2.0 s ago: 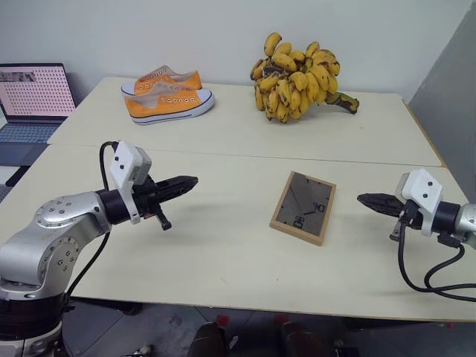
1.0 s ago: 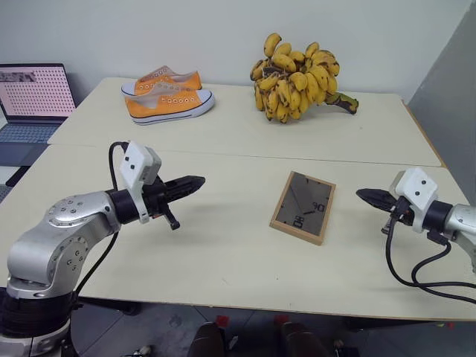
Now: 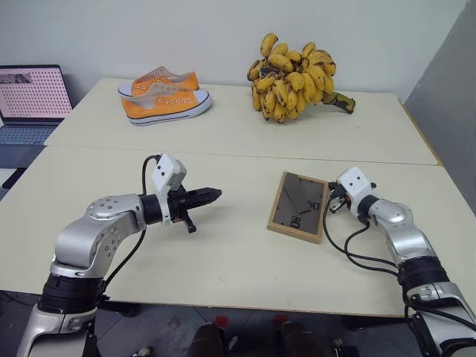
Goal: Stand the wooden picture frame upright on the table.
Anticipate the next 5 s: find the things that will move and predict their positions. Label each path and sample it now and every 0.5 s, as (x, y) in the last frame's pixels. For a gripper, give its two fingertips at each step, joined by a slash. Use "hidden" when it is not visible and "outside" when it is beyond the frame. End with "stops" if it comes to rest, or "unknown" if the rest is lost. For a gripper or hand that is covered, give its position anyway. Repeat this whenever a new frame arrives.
wooden picture frame: (298, 206) (291, 206) (285, 206) (283, 206) (275, 205) (268, 204) (261, 201) (254, 199) (252, 179) (249, 146) (257, 130)
left gripper: (222, 192)/(219, 195) (228, 199)/(225, 202) (236, 209)/(232, 211) (248, 212)/(244, 216) (259, 213)/(253, 216) (259, 211)/(255, 215) (258, 209)/(255, 214) (256, 207)/(254, 213) (252, 191)/(250, 198) (244, 167)/(241, 172) (246, 157)/(243, 162)
right gripper: (328, 184)/(329, 187) (321, 194)/(323, 197) (317, 205)/(320, 208) (306, 208)/(308, 211) (300, 206)/(302, 209) (292, 205)/(295, 208) (285, 205)/(287, 208) (278, 205)/(280, 208) (295, 183)/(298, 184) (321, 149)/(329, 145) (302, 81)/(317, 76)

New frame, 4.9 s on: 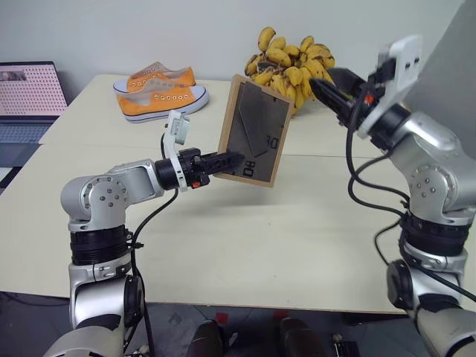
wooden picture frame: (255, 131) (262, 128) (265, 127) (257, 122) (260, 125) (263, 132) (267, 140) (274, 156) (272, 156) (274, 152) (270, 162)
left gripper: (245, 157)/(242, 162) (251, 155)/(247, 161) (252, 153)/(249, 159) (246, 146)/(243, 152) (249, 148)/(246, 153) (252, 154)/(249, 158) (256, 159)/(252, 164) (261, 174)/(256, 177) (260, 174)/(255, 177) (261, 171)/(252, 177) (245, 158)/(234, 165)
right gripper: (309, 80)/(326, 71) (279, 89)/(282, 96) (264, 115)/(265, 121) (270, 126)/(272, 130) (280, 129)/(281, 136) (288, 127)/(287, 143) (297, 126)/(293, 150) (302, 122)/(302, 150) (298, 127)/(299, 150) (296, 129)/(297, 142) (291, 138)/(293, 149)

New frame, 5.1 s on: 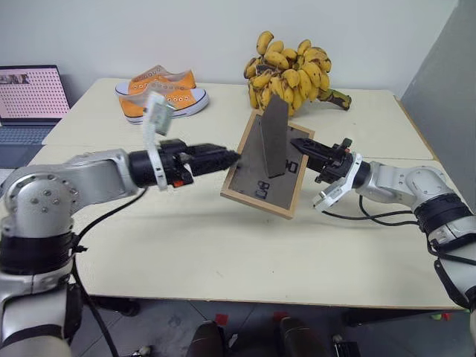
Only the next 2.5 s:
wooden picture frame: (269, 164) (248, 132) (250, 169) (251, 177) (257, 177) (259, 176)
left gripper: (241, 155)/(230, 162) (170, 175)/(190, 202) (134, 183)/(156, 207) (141, 178)/(163, 200) (150, 173)/(171, 194) (168, 176)/(187, 198)
right gripper: (290, 141)/(292, 152) (258, 155)/(268, 145) (252, 197)/(263, 188) (250, 205)/(261, 198) (253, 206)/(266, 197) (280, 220)/(289, 205)

